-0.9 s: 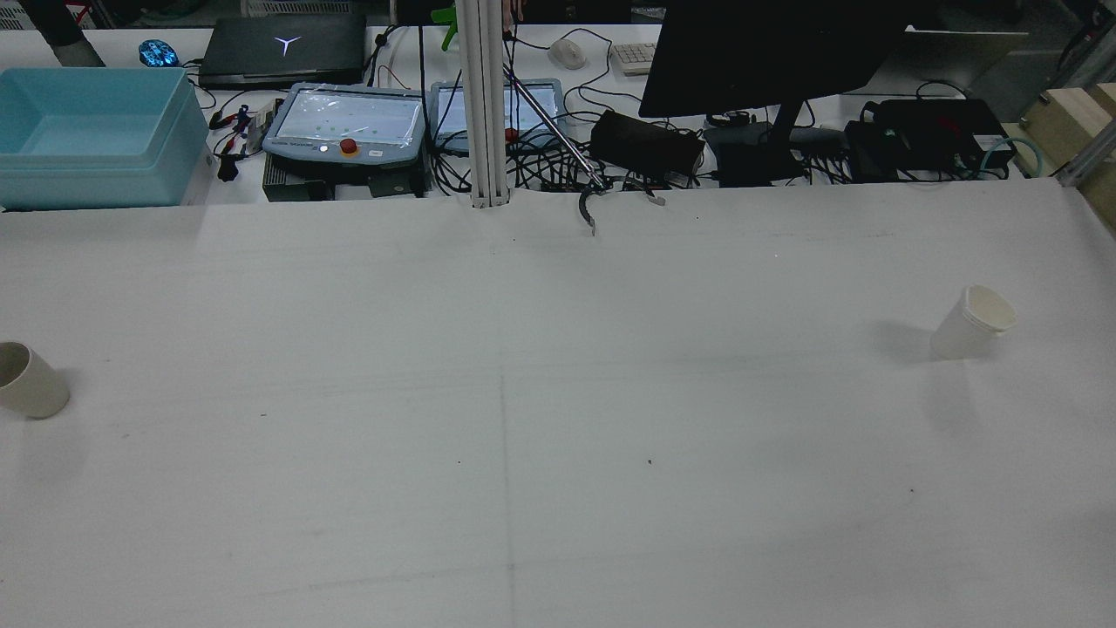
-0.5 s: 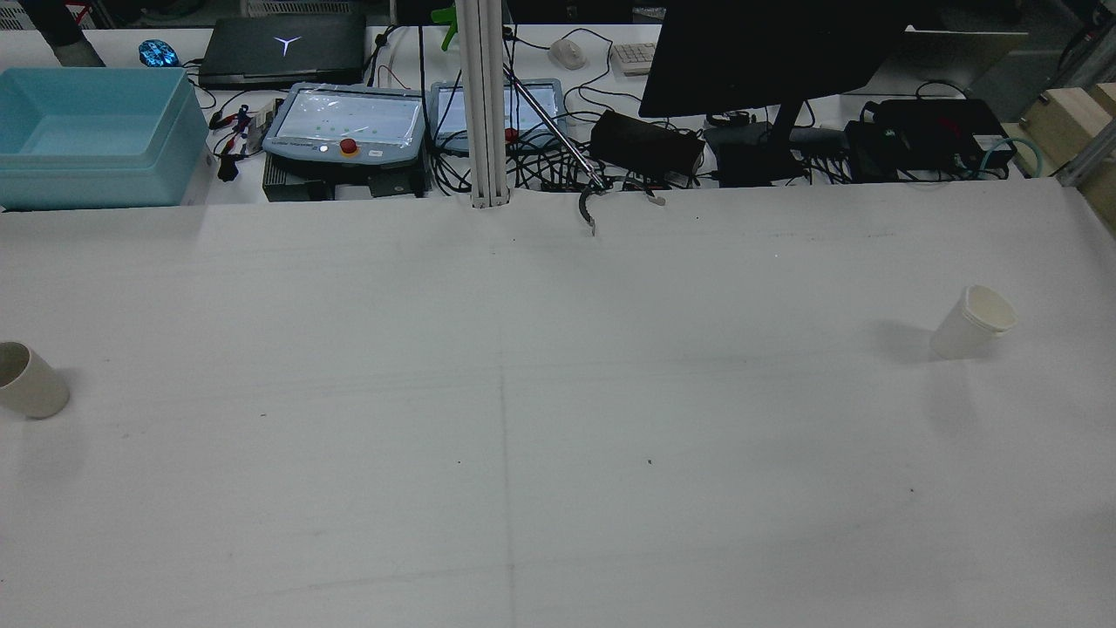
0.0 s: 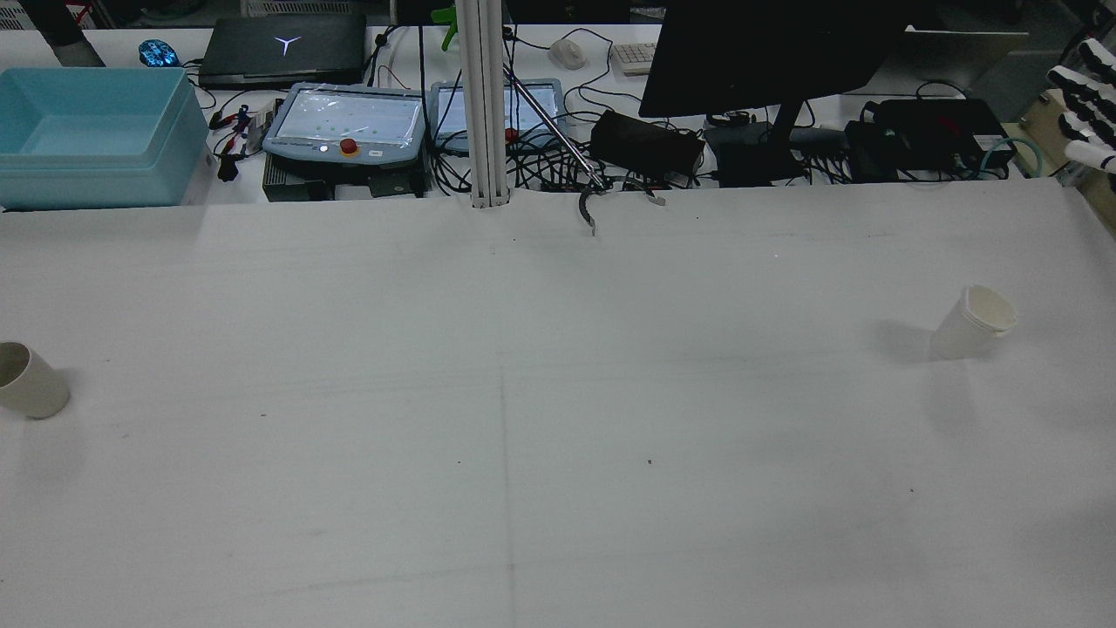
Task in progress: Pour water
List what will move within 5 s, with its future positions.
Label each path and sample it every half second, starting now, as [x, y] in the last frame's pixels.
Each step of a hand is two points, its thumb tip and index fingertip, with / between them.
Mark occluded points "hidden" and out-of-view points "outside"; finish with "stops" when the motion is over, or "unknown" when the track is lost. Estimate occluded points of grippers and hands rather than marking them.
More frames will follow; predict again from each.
beige mug: [26, 380] [26, 380] [26, 380] [26, 380] [26, 380] [26, 380] [26, 380] [27, 374] [25, 367] [21, 361] [21, 344]
left robot hand: outside outside outside [0, 420]/[33, 298] [0, 417]/[44, 292] [6, 420]/[53, 296] [13, 423]/[62, 302] [33, 421]/[60, 301] [42, 411]/[60, 299] [45, 399]/[63, 297] [52, 379]/[71, 285]
right robot hand: [1065, 150]/[1081, 44] [1026, 177]/[1038, 81] [1008, 188]/[1019, 96] [1006, 188]/[1017, 97] [1006, 190]/[1017, 98] [1009, 192]/[1019, 98] [1012, 193]/[1021, 99] [1014, 194]/[1023, 101] [1017, 192]/[1026, 100] [1020, 191]/[1029, 99] [1043, 225]/[1042, 133]

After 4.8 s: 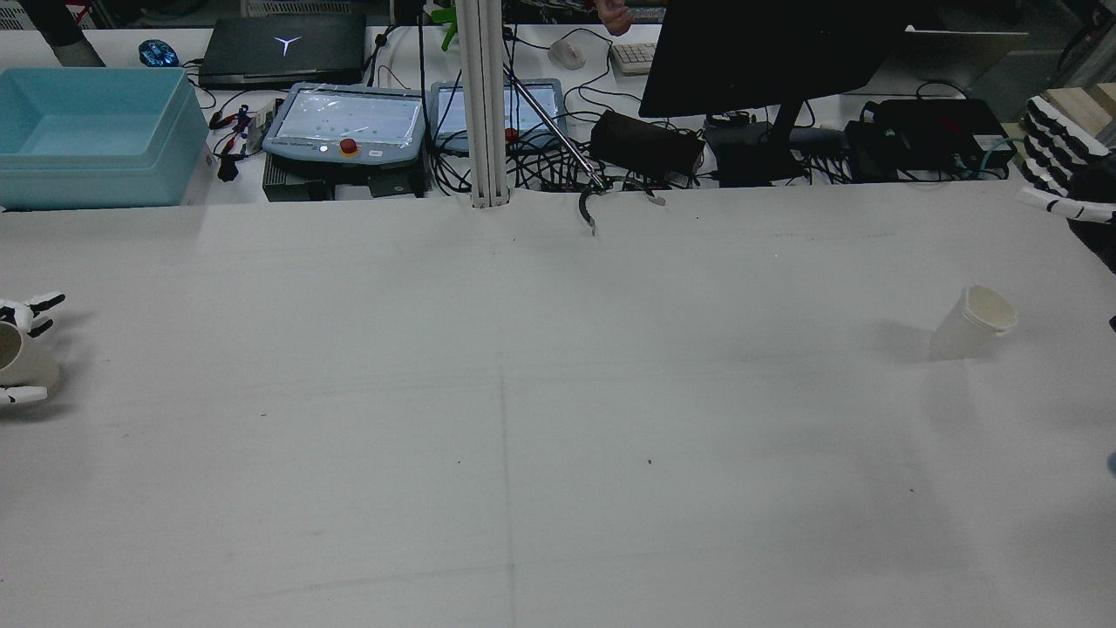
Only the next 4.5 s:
beige mug: [19, 358] [22, 329] [24, 304] [21, 306] [13, 315] [8, 324] [3, 332] [2, 338] [97, 342] [159, 344]
white paper cup: [973, 323] [973, 323] [973, 323] [973, 323] [973, 323] [970, 322] [966, 320] [953, 311] [902, 233] [870, 183]
left robot hand: [47, 392]/[65, 297] [57, 363]/[78, 272] [65, 337]/[89, 251] [59, 339]/[86, 252] [47, 346]/[75, 257] [35, 353]/[64, 263] [24, 360]/[54, 269] [18, 364]/[49, 272] [130, 373]/[159, 287] [202, 379]/[230, 297]
right robot hand: [1022, 190]/[1031, 98] [1068, 264]/[1056, 174] [1098, 327]/[1073, 243] [1055, 341]/[1044, 267] [1015, 350]/[1006, 272] [994, 345]/[979, 270] [973, 339]/[952, 268] [954, 327]/[920, 264] [900, 257]/[860, 188] [865, 213]/[821, 140]
human hand on the left: [630, 17]/[619, 33] [646, 37]/[650, 61] [664, 59]/[680, 88] [673, 61]/[688, 83] [663, 33]/[675, 52] outside outside outside outside [656, 51]/[656, 72]

